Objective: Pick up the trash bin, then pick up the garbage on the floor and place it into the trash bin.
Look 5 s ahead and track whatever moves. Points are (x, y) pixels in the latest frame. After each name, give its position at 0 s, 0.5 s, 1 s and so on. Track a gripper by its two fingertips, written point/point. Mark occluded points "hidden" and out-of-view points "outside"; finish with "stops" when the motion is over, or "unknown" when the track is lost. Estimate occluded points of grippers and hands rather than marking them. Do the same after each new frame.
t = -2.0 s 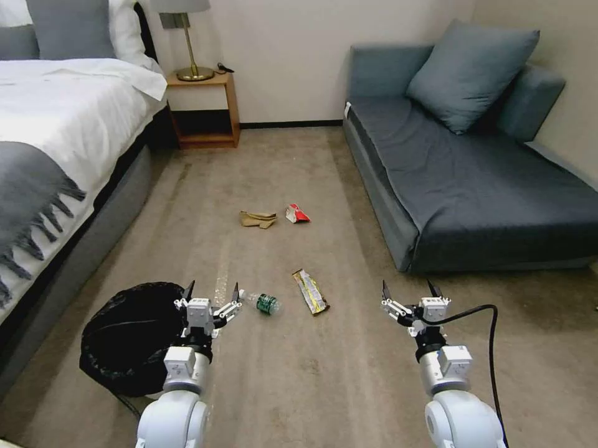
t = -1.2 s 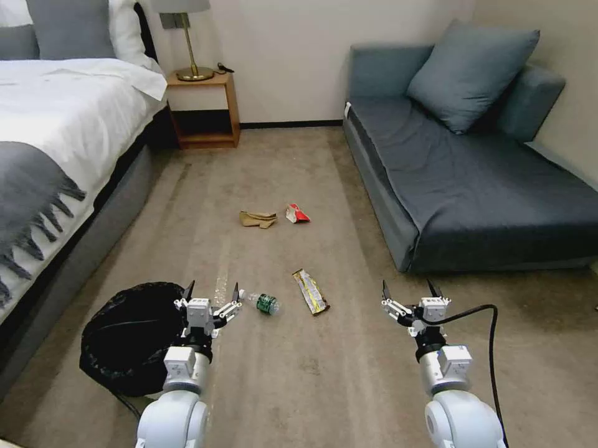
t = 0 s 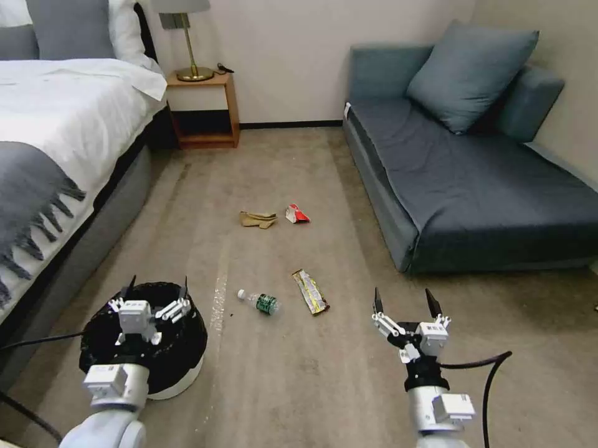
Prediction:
trash bin with black liner: (144, 341) (144, 341) (144, 341) (144, 341) (144, 341) (145, 341) (148, 354) (152, 370) (125, 360) (101, 363) (105, 361)
yellow and silver snack wrapper: (310, 292) (310, 292) (310, 292) (310, 292) (310, 292) (310, 292) (310, 292) (310, 292) (310, 292) (310, 292) (312, 318)
plastic bottle with green label: (262, 302) (262, 302) (262, 302) (262, 302) (262, 302) (262, 302) (262, 302) (262, 302) (262, 302) (262, 302) (258, 331)
red and white wrapper: (297, 214) (297, 214) (297, 214) (297, 214) (297, 214) (297, 214) (297, 214) (297, 214) (297, 214) (297, 214) (297, 229)
crumpled brown paper: (258, 219) (258, 219) (258, 219) (258, 219) (258, 219) (258, 219) (258, 219) (258, 219) (258, 219) (258, 219) (255, 235)
robot's left gripper: (136, 278)/(186, 278) (109, 308)/(155, 309) (50, 310)/(97, 308) (69, 318)/(112, 314) (85, 325)/(115, 320) (102, 330)/(110, 328) (97, 316)/(98, 315) (108, 355)/(110, 354) (71, 342)/(73, 342) (45, 347)/(48, 347) (51, 345)/(53, 344)
robot's right gripper: (427, 292)/(378, 290) (427, 287)/(380, 285) (430, 290)/(384, 287) (439, 294)/(391, 289) (439, 291)/(392, 286) (437, 292)/(389, 287) (437, 291)/(389, 287) (428, 279)/(382, 279) (405, 286)/(362, 289) (395, 290)/(354, 296) (384, 299)/(344, 308)

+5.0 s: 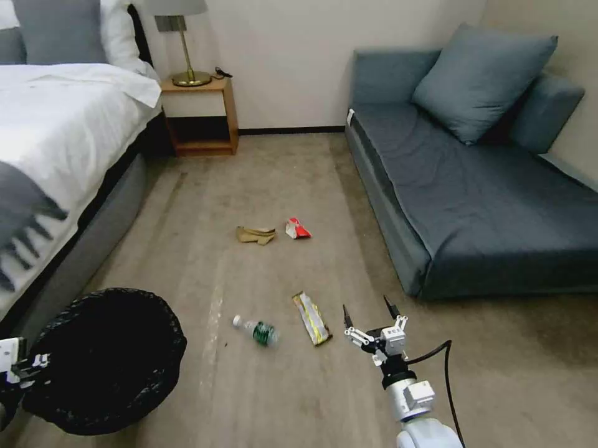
trash bin with black liner: (105, 361) (110, 359) (114, 364) (118, 362) (122, 362) (126, 362) (123, 364) (123, 366) (124, 366) (126, 367) (129, 366)
yellow and silver snack wrapper: (312, 318) (314, 382) (314, 385) (314, 385) (314, 385) (314, 385) (314, 385) (312, 385) (288, 351) (259, 307) (131, 313)
plastic bottle with green label: (258, 331) (249, 402) stops
red and white wrapper: (297, 229) (296, 261) stops
crumpled brown paper: (255, 235) (249, 271) stops
robot's left gripper: (51, 345)/(53, 344) (57, 345)/(59, 344) (62, 349)/(64, 348) (66, 348)/(68, 347) (70, 347)/(72, 346) (76, 347)/(78, 346) (73, 349)/(75, 349) (71, 352)/(73, 351) (73, 351)/(75, 351) (76, 351)/(78, 351) (82, 351)/(84, 351)
robot's right gripper: (384, 299)/(344, 308) (360, 317)/(324, 329) (336, 367)/(306, 386) (326, 375)/(299, 390) (316, 377)/(305, 384) (323, 375)/(310, 384) (331, 365)/(306, 382) (320, 375)/(298, 389) (313, 377)/(306, 381) (258, 306)/(258, 306) (128, 318)/(128, 318)

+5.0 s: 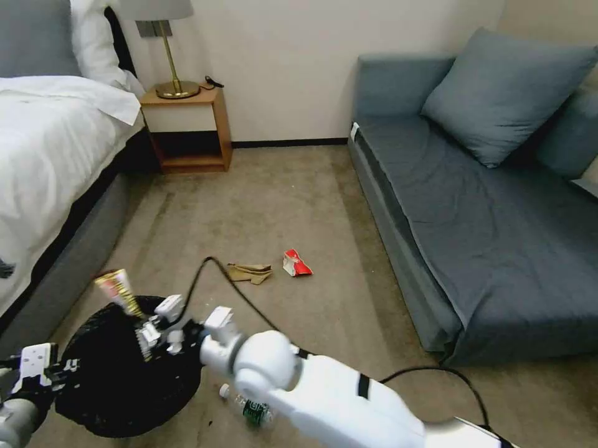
trash bin with black liner: (129, 366) (129, 365) (130, 365) (125, 364) (120, 362) (117, 360) (120, 359) (121, 360) (120, 359) (125, 360) (124, 361)
yellow and silver snack wrapper: (131, 313) (127, 316) hidden (152, 383) (148, 381) (145, 379) (148, 378) (149, 381) (147, 379) (152, 379) (152, 382)
plastic bottle with green label: (250, 406) (250, 406) (250, 406) (250, 406) (250, 406) (250, 406) (249, 405) (252, 394) (267, 328) (204, 304) (125, 317)
robot's left gripper: (82, 351)/(84, 351) (82, 350)/(84, 350) (82, 351)/(84, 351) (74, 350)/(76, 350) (56, 346)/(58, 345) (62, 347)/(64, 347) (64, 346)/(66, 345) (68, 346)/(70, 346) (62, 346)/(64, 345) (73, 347)/(75, 347) (72, 349)/(74, 348)
robot's right gripper: (128, 318)/(128, 318) (136, 321)/(125, 333) (157, 312)/(126, 346) (304, 298)/(278, 326) (288, 372)/(268, 408) (272, 382)/(253, 418) (266, 393)/(252, 420) (263, 396)/(257, 406) (288, 329)/(280, 334) (219, 297)/(210, 305) (128, 324)/(116, 336)

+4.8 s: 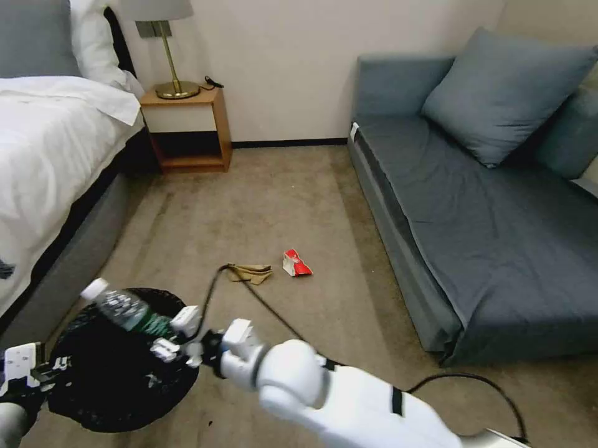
trash bin with black liner: (125, 360) (123, 362) (127, 361) (114, 367) (108, 370) (111, 369) (109, 370) stops
yellow and silver snack wrapper: (152, 381) (152, 383) (129, 401) (118, 408) (111, 411) (114, 410) (112, 411) stops
plastic bottle with green label: (135, 315) (110, 320) (136, 373) (142, 375) (138, 378) (141, 378) (139, 380) stops
red and white wrapper: (296, 263) (296, 263) (296, 263) (296, 263) (295, 265) (295, 297) (295, 318) (294, 336) (293, 355) (291, 345) (289, 334)
crumpled brown paper: (249, 273) (249, 273) (249, 273) (249, 273) (248, 275) (241, 310) (237, 335) (234, 356) (231, 378) stops
robot's left gripper: (73, 348)/(75, 347) (72, 350)/(74, 350) (75, 350)/(77, 349) (60, 357)/(62, 357) (54, 360)/(56, 360) (57, 362)/(58, 361) (55, 362)/(57, 361) (50, 365)/(52, 364) stops
robot's right gripper: (155, 319)/(144, 331) (130, 320)/(108, 343) (154, 313)/(109, 357) (262, 285)/(228, 316) (313, 292)/(280, 315) (312, 300)/(280, 324) (308, 310)/(278, 334) (299, 347)/(271, 369) (297, 352)/(275, 369) (293, 359)/(286, 365) (291, 352)/(291, 352)

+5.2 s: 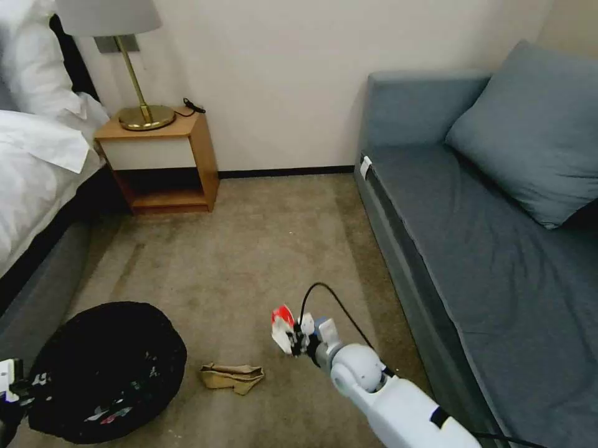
trash bin with black liner: (107, 372) (110, 372) (105, 371) (105, 371) (103, 369) (98, 363) (96, 358) (99, 358) (103, 357) (103, 357) (109, 356)
red and white wrapper: (288, 330) (194, 288) (105, 314) (123, 389) (114, 386) (112, 381) (110, 376) (113, 375) (117, 374) (118, 375) (123, 374)
crumpled brown paper: (231, 378) (231, 378) hidden hidden (231, 378) (231, 378) (231, 378) (231, 378) (228, 377) (227, 357) (226, 300)
robot's left gripper: (52, 366)/(54, 365) (55, 365)/(57, 365) (50, 366)/(52, 365) (50, 365)/(52, 364) (45, 363)/(47, 362) (39, 358)/(41, 357) (36, 354)/(38, 353) (40, 353)/(42, 353) (44, 352)/(46, 351) (44, 354)/(46, 354) (52, 351)/(54, 351)
robot's right gripper: (289, 337)/(289, 337) (194, 293)/(194, 293) (110, 321)/(110, 321) (125, 324)/(101, 346) (224, 294)/(190, 327) (265, 340)/(244, 375) (246, 352)/(229, 387) (248, 357)/(234, 390) (239, 369)/(233, 383) (234, 368)/(234, 368) (238, 301)/(237, 301)

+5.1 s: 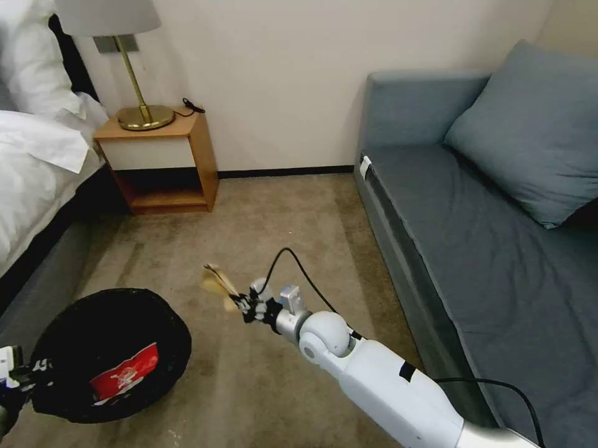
trash bin with black liner: (110, 356) (116, 355) (114, 355) (117, 353) (123, 347) (124, 345) (116, 348) (109, 355) (114, 357) stops
red and white wrapper: (124, 373) (130, 372) (129, 375) (130, 371) (136, 364) (140, 361) (134, 364) (125, 370) (127, 368) hidden hidden
crumpled brown paper: (225, 287) (108, 297) (94, 326) (136, 356) (140, 356) (142, 353) (135, 355) (126, 362) stops
robot's left gripper: (54, 351)/(55, 351) (59, 350)/(60, 349) (58, 351)/(59, 350) (58, 350)/(59, 349) (68, 343)/(70, 342) (68, 343)/(70, 342) (56, 358)/(57, 357) (62, 373)/(63, 372) (40, 380)/(60, 364) (35, 336)/(81, 313) (100, 292)/(155, 290)
robot's right gripper: (230, 294)/(230, 294) (128, 309)/(128, 309) (108, 325)/(96, 336) (180, 279)/(148, 306) (321, 240)/(284, 258) (388, 272)/(346, 283) stops

